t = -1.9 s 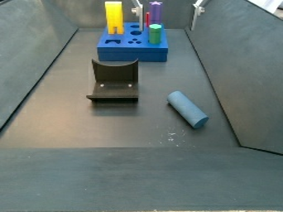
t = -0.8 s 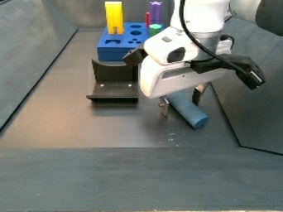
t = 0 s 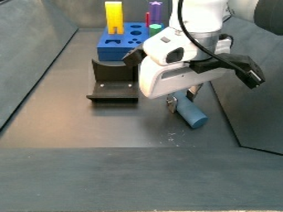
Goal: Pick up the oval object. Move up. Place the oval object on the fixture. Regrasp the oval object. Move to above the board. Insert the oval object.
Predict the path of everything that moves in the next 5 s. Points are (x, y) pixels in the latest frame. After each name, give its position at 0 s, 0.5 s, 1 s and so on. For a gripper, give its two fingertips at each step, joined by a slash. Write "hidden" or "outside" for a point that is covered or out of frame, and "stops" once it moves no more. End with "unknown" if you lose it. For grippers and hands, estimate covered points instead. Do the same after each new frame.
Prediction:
light blue oval peg: (187, 109) (187, 110) (194, 87) (198, 70) (181, 37) (159, 7) (130, 1) (113, 4) (111, 22) (113, 22) (116, 52)
gripper: (174, 109)/(186, 105) (174, 109)/(186, 105) (176, 88)/(189, 84) (179, 69)/(193, 65) (184, 41)/(200, 38) (143, 3)/(160, 5) outside outside (104, 20)/(122, 21) (105, 18)/(122, 19) (107, 48)/(123, 47)

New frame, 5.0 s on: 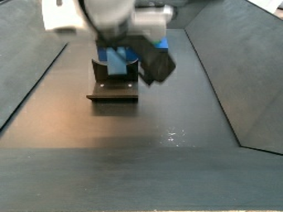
light blue oval peg: (116, 52) (115, 64) (113, 76) stops
gripper: (107, 48)/(123, 47) (106, 72)/(120, 71) (106, 71)/(120, 71) (92, 50)/(126, 50) (91, 1)/outside (92, 9)/(129, 5) (92, 9)/(130, 6) (92, 6)/(132, 5) (92, 6)/(132, 3) (100, 48)/(134, 44) (100, 72)/(132, 70)

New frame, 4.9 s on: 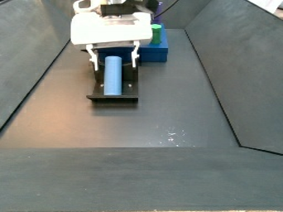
light blue oval peg: (113, 76) (113, 76) (113, 74) (105, 51) (90, 13) hidden hidden hidden hidden hidden hidden
gripper: (101, 71)/(133, 68) (100, 72)/(132, 70) (100, 72)/(132, 70) (100, 53)/(116, 53) outside/(102, 1) outside outside outside outside outside outside

